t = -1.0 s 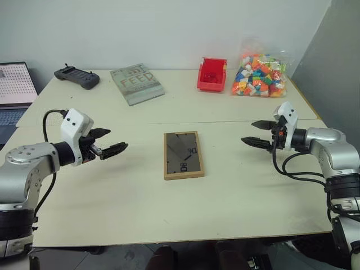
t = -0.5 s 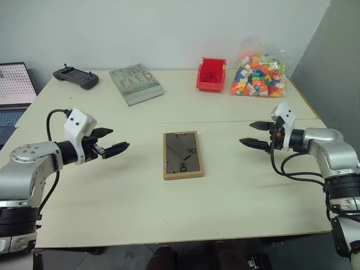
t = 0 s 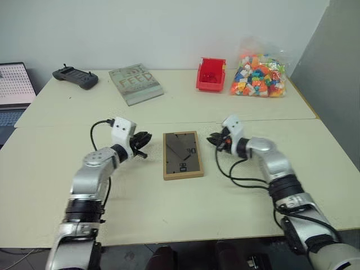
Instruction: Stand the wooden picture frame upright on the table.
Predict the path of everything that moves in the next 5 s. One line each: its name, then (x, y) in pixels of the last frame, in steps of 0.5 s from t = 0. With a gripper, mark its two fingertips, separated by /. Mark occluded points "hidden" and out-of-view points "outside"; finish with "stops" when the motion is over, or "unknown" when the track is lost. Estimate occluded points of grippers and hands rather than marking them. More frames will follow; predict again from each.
wooden picture frame: (183, 155) (186, 161) (194, 174) (196, 177) (196, 177) (188, 170) (179, 155) (170, 131) (169, 131) (170, 137) (170, 153)
left gripper: (148, 133)/(152, 135) (158, 145)/(161, 146) (169, 163)/(171, 165) (165, 179)/(167, 180) (170, 190)/(173, 188) (174, 186)/(176, 182) (173, 174)/(176, 171) (170, 153)/(174, 150) (168, 154)/(171, 151) (167, 161)/(170, 159) (166, 176)/(168, 174)
right gripper: (210, 134)/(206, 138) (206, 144)/(205, 146) (214, 158)/(213, 160) (221, 163)/(219, 165) (215, 167)/(214, 170) (214, 160)/(213, 163) (219, 145)/(217, 148) (217, 120)/(214, 125) (181, 112)/(173, 131) (185, 114)/(174, 140) (218, 113)/(212, 138)

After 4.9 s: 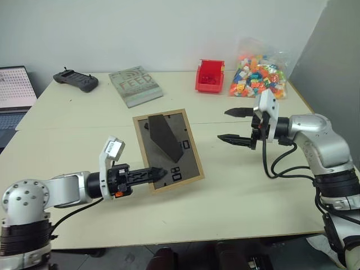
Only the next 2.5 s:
wooden picture frame: (169, 151) (175, 160) (179, 159) (179, 151) (171, 126) (174, 127)
left gripper: (165, 174)/(168, 172) (169, 183)/(172, 182) (168, 178)/(171, 176) (161, 169)/(162, 162) (151, 154)/(169, 161) (145, 153)/(168, 164)
right gripper: (224, 113)/(217, 137) (195, 117)/(190, 141) (194, 124)/(191, 140) (192, 126)/(191, 137) (183, 136)/(181, 142) (187, 147)/(180, 157)

